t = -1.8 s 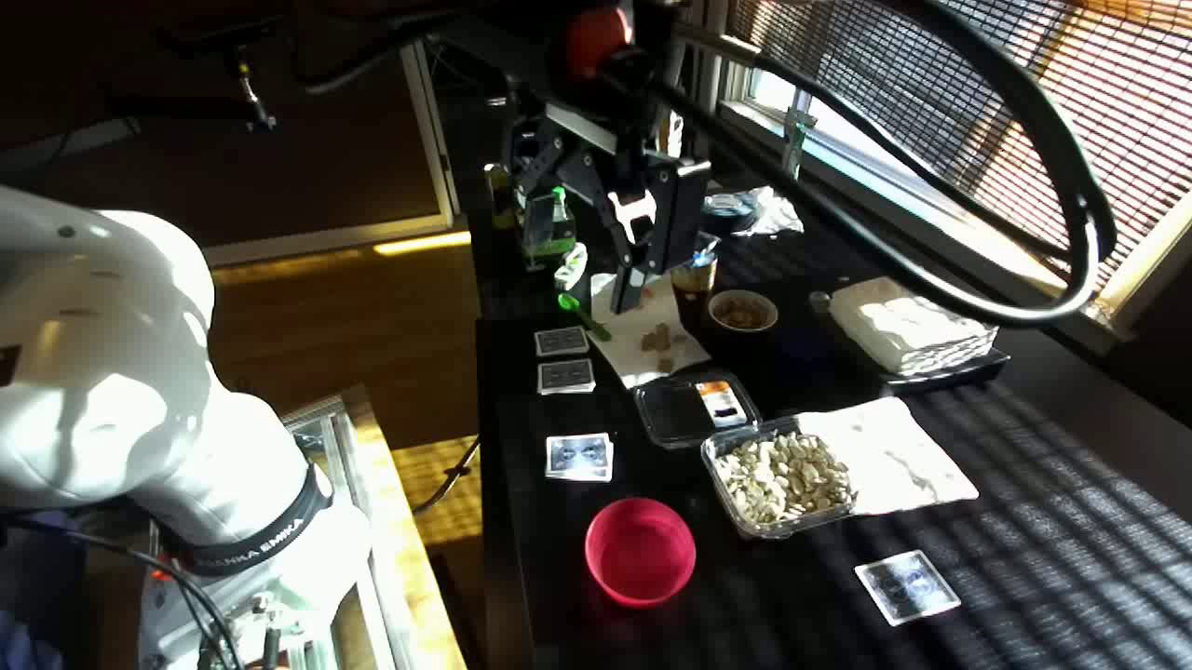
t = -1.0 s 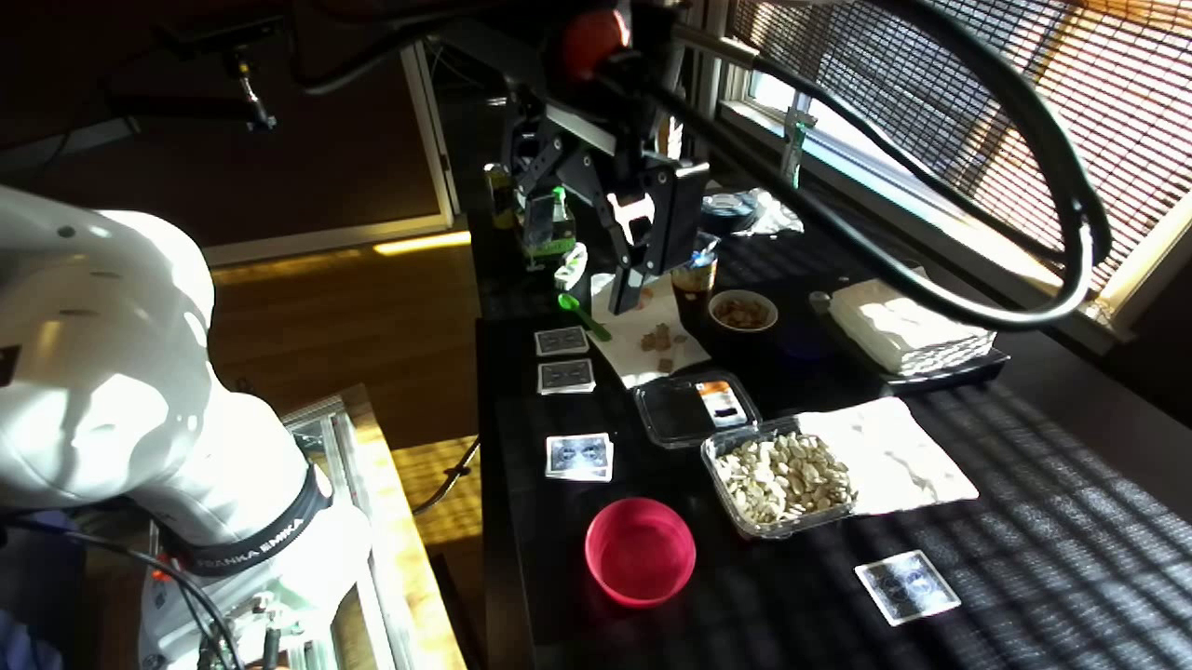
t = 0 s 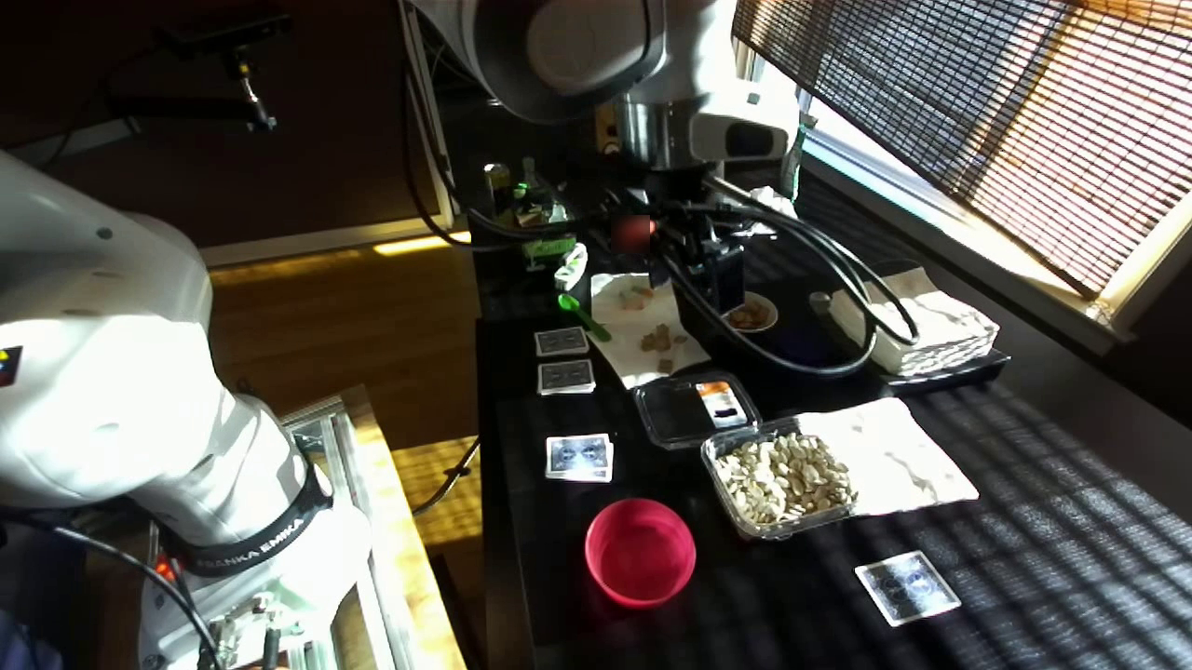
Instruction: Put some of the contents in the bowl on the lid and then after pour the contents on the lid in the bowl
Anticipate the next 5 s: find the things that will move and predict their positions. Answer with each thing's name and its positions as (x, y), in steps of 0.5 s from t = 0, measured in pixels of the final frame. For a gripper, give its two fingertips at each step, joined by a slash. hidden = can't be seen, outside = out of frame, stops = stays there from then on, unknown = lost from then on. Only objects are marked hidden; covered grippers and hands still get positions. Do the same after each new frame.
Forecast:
gripper: (714, 331)/(666, 289) (718, 358)/(673, 314) (715, 402)/(681, 351) (744, 417)/(722, 361) (780, 453)/(766, 395) (784, 481)/(781, 423) (788, 496)/(795, 439) (795, 500)/(806, 444) (793, 503)/(804, 450) (801, 492)/(808, 455) (806, 481)/(810, 460)

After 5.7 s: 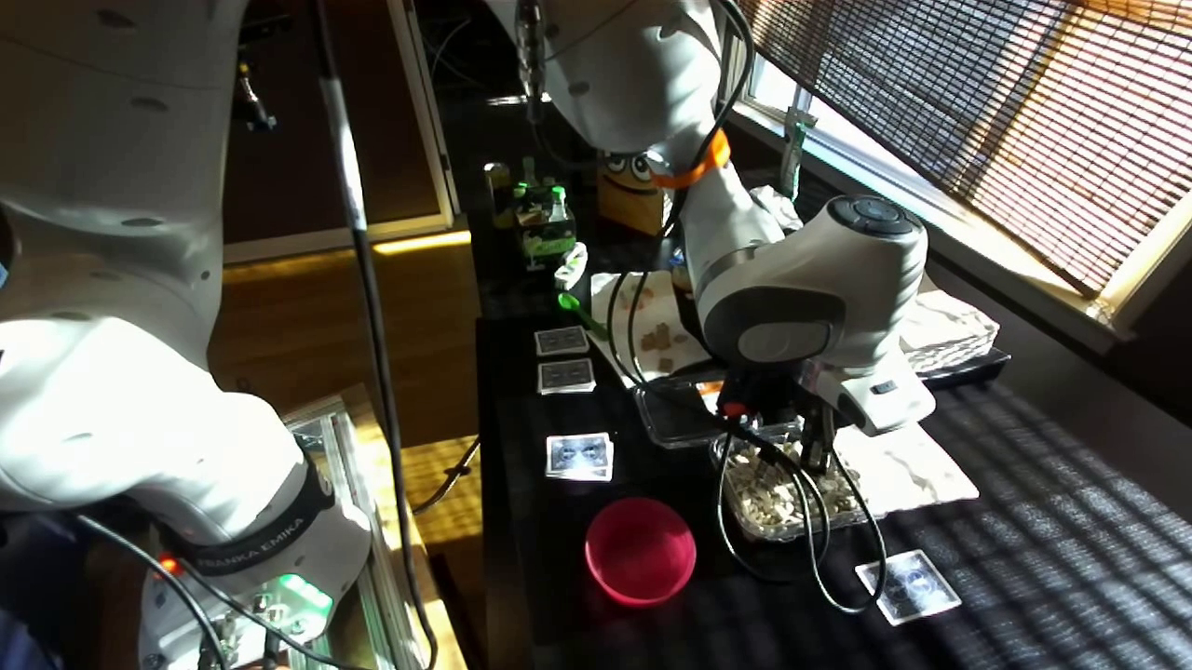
pinch of pale seeds: (780, 471) (780, 468) (780, 452) (769, 421) (730, 381) (681, 371) (662, 386) (668, 396) (676, 403) (682, 406) (686, 408)
gripper: (810, 473)/(812, 465) (811, 473)/(813, 465) (816, 460)/(817, 452) (803, 436)/(804, 428) (745, 394)/(744, 387) (695, 365)/(693, 358) (672, 375)/(669, 369) (676, 393)/(673, 387) (683, 401)/(680, 395) (690, 410)/(685, 398) (702, 417)/(687, 382)

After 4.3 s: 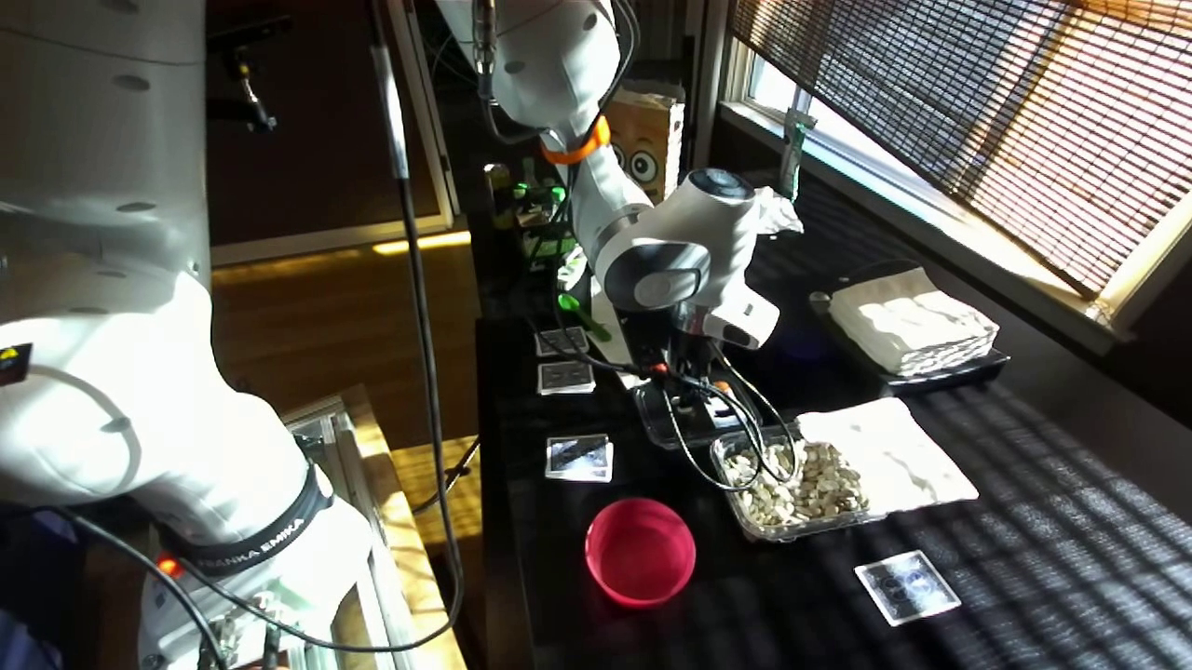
gripper: (687, 405)/(684, 399) (698, 415)/(686, 388) (713, 422)/(692, 378) (725, 437)/(701, 389) (725, 438)/(701, 389) (720, 438)/(696, 391) (703, 442)/(683, 395) (690, 453)/(680, 403) stops

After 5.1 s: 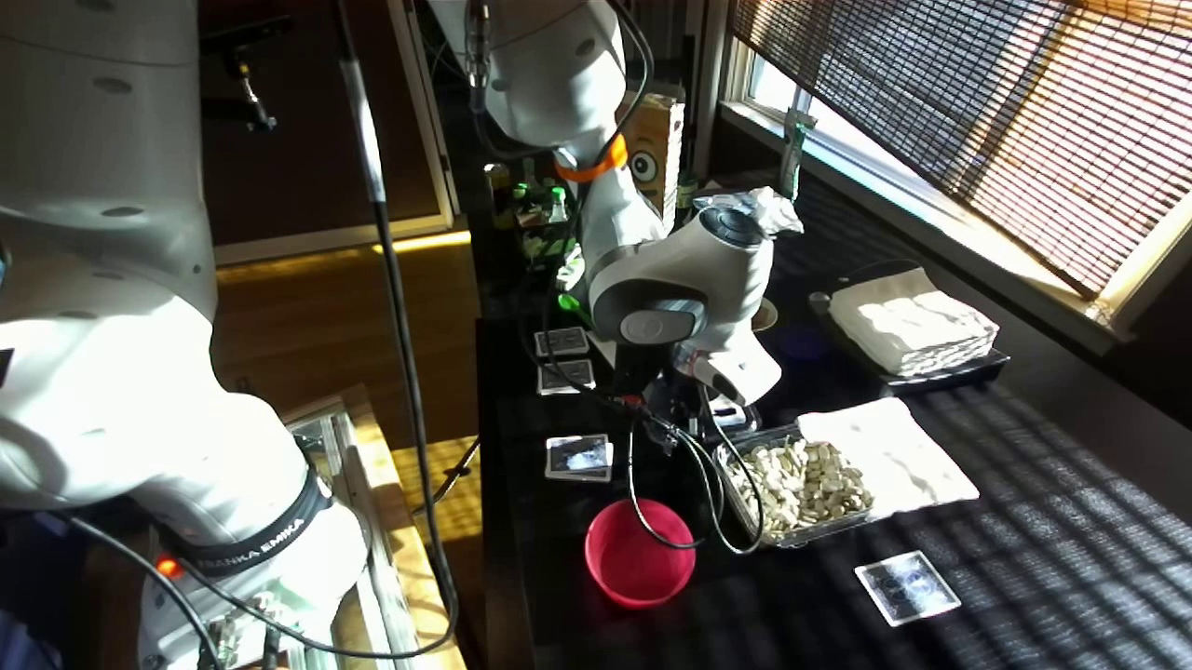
gripper: (682, 451)/(681, 423) (684, 450)/(684, 433) (693, 441)/(693, 438) (694, 435)/(694, 435) (695, 435)/(695, 435) (698, 439)/(698, 439) (694, 435)/(694, 435) (692, 429)/(692, 429) (693, 426)/(693, 426) (690, 420)/(690, 419) (691, 414)/(691, 414)

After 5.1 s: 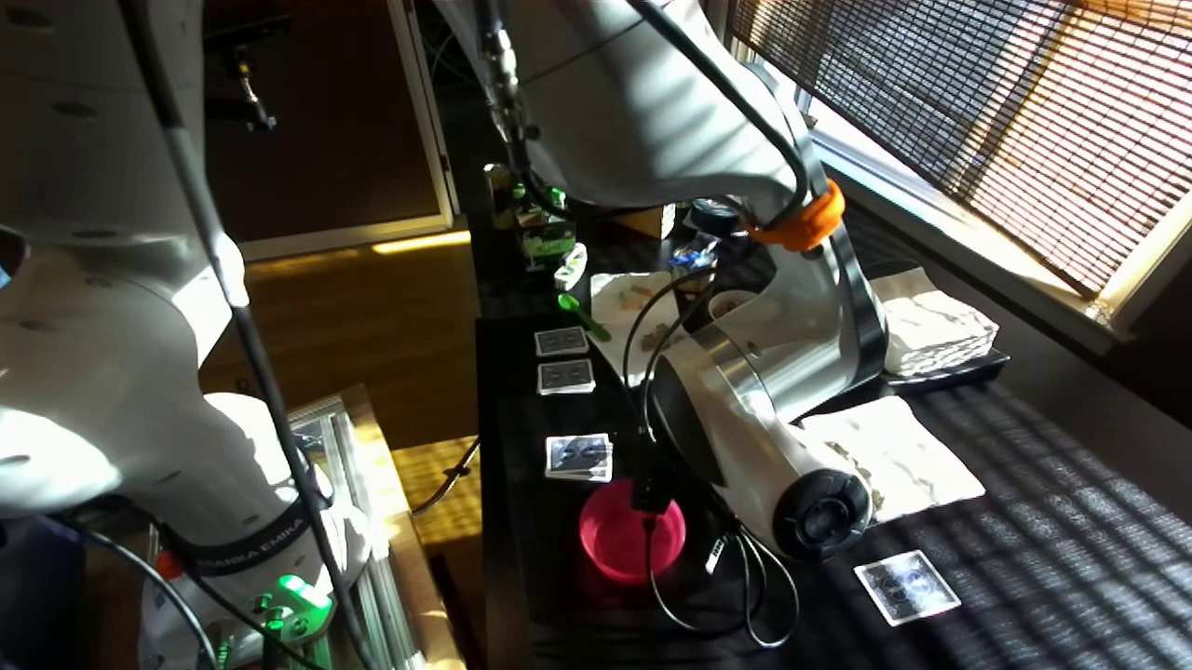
clear plastic lid with label: hidden hidden hidden (706, 391) (724, 379) (742, 379) (760, 384) (779, 389) (798, 411) (816, 434) hidden
gripper: (690, 414)/(690, 413) (692, 408)/(692, 407) (693, 402)/(693, 401) (692, 395)/(692, 395) (703, 390)/(703, 389) (731, 399)/(731, 398) (751, 408)/(752, 407) (752, 410)/(752, 410) (777, 444)/(777, 443) (798, 461)/(798, 460) (808, 478)/(808, 477)

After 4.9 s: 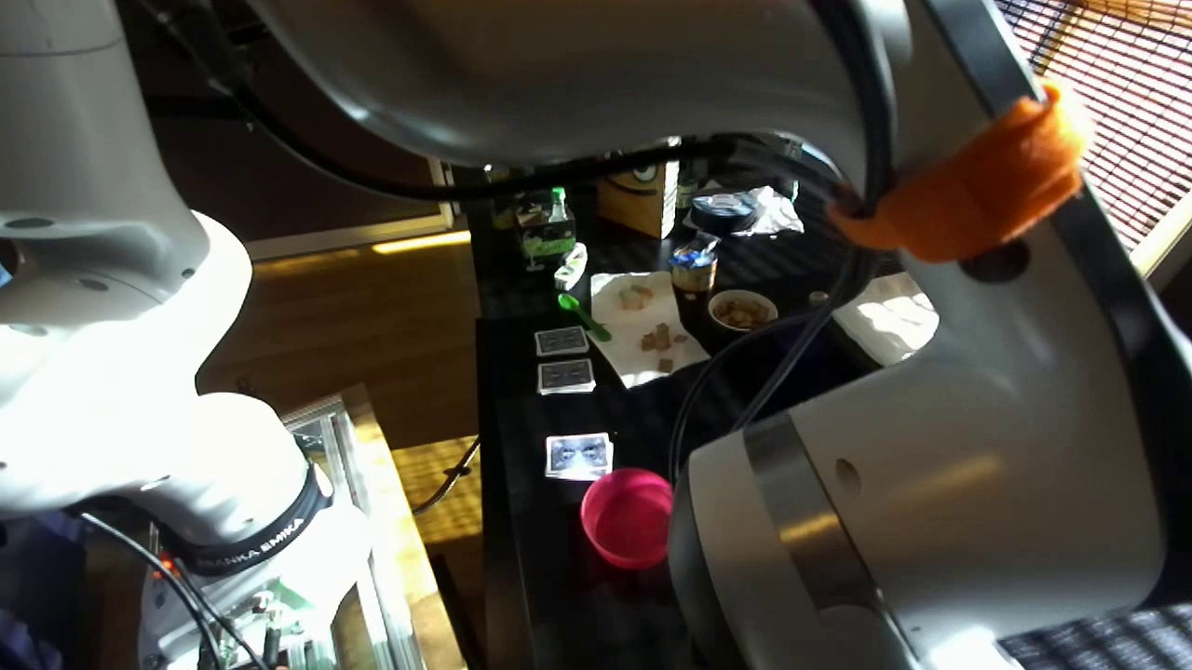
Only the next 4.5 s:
clear plastic lid with label: hidden hidden hidden hidden hidden hidden (730, 495) (718, 493) (704, 488) (694, 481)
gripper: (804, 476)/(804, 475) (819, 473)/(819, 472) (828, 481)/(828, 480) (836, 485)/(836, 484) (834, 480)/(833, 479) (834, 475)/(834, 474) (839, 468)/(839, 468) (833, 454)/(833, 453) (835, 445)/(834, 445) (838, 441)/(838, 440)

